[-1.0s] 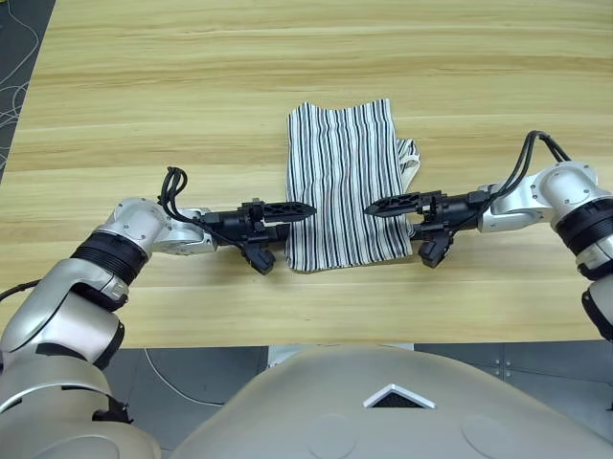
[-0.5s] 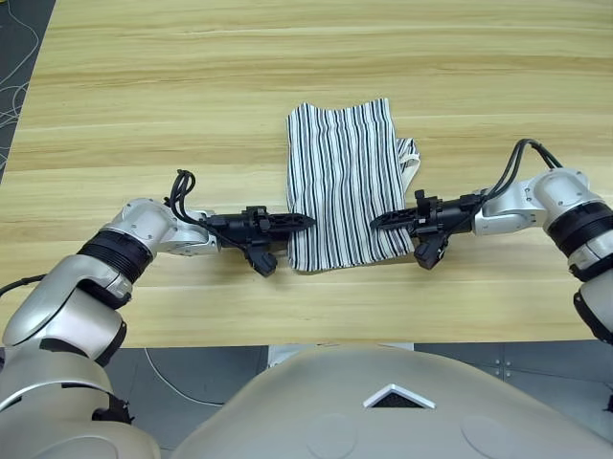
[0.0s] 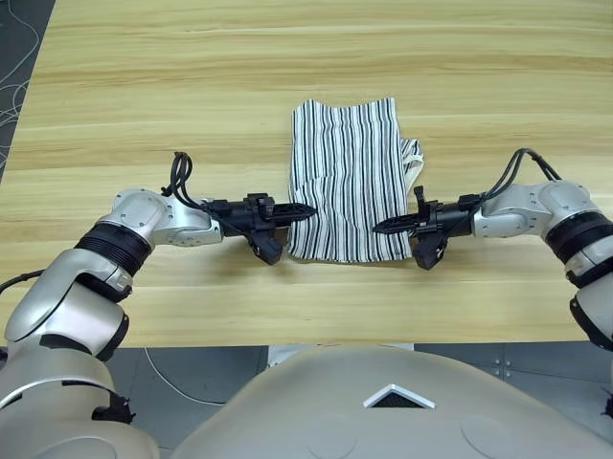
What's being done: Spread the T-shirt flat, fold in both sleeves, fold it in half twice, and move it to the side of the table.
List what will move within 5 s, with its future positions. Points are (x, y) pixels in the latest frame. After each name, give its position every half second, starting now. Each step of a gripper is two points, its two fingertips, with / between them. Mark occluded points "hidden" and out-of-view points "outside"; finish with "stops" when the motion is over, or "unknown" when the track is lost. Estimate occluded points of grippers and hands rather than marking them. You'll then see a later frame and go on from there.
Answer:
black-and-white striped T-shirt: (351, 183) (349, 198) (352, 207) (349, 189) (349, 177) (348, 173) (348, 169) (348, 166) (375, 162) (449, 154) (548, 153)
left gripper: (317, 210)/(315, 213) (317, 236)/(315, 237) (320, 222)/(318, 223) (312, 190)/(310, 194) (309, 158)/(308, 174) (309, 152)/(307, 170) (296, 135)/(300, 147) (241, 111)/(255, 117) (151, 74)/(186, 81) (102, 78)/(142, 79) (102, 86)/(143, 79)
right gripper: (373, 228)/(374, 230) (371, 242)/(373, 243) (383, 250)/(385, 251) (375, 214)/(377, 215) (377, 188)/(379, 193) (370, 161)/(374, 178) (381, 134)/(373, 153) (373, 102)/(359, 122) (378, 99)/(367, 120) (467, 124)/(459, 130) (586, 101)/(567, 103)

